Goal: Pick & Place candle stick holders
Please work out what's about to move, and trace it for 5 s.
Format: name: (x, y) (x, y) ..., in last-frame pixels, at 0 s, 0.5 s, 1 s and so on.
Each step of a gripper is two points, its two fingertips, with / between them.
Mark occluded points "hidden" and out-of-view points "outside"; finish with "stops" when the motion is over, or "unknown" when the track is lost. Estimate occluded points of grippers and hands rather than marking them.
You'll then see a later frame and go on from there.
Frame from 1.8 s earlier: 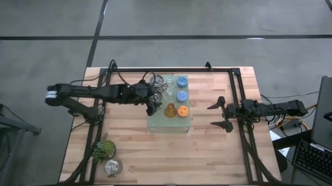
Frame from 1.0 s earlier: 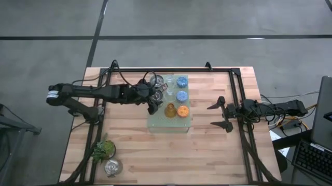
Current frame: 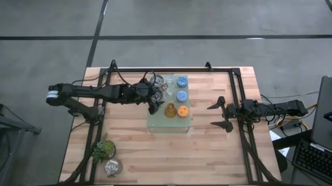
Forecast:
robot's left gripper: (158, 88)/(164, 101) (160, 86)/(165, 99) (156, 90)/(158, 105) (151, 108)/(150, 123) (155, 107)/(154, 122) (156, 103)/(157, 118) (153, 110)/(151, 125) (133, 133)/(129, 149) (120, 155)/(114, 172) (111, 160)/(107, 177) (111, 162)/(109, 179)

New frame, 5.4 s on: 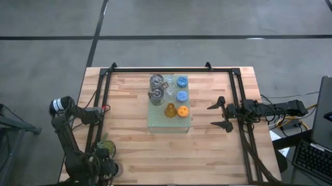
clear glass jar with clamp lid: (114, 169) (115, 168) (119, 165) (124, 157) (130, 145) (142, 129) (150, 120) (157, 112) stops
robot's left gripper: (112, 164)/(111, 181) (116, 162)/(116, 178) (120, 159)/(120, 174) (127, 153)/(126, 168) (133, 138)/(132, 153) (144, 119)/(144, 133) (156, 109)/(157, 123) (158, 102)/(159, 116) (158, 103)/(159, 117) (157, 100)/(160, 115) (158, 103)/(159, 118)

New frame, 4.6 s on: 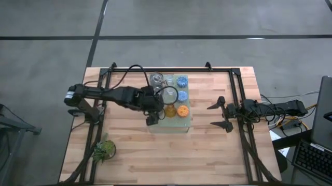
robot's left gripper: (156, 99)/(159, 113) (158, 104)/(160, 119) (158, 104)/(160, 119) (159, 103)/(160, 119) (160, 102)/(161, 117) (155, 97)/(156, 114) (133, 98)/(136, 113) (121, 93)/(128, 107) (127, 105)/(131, 118) (137, 121)/(132, 135) (133, 119)/(132, 124)

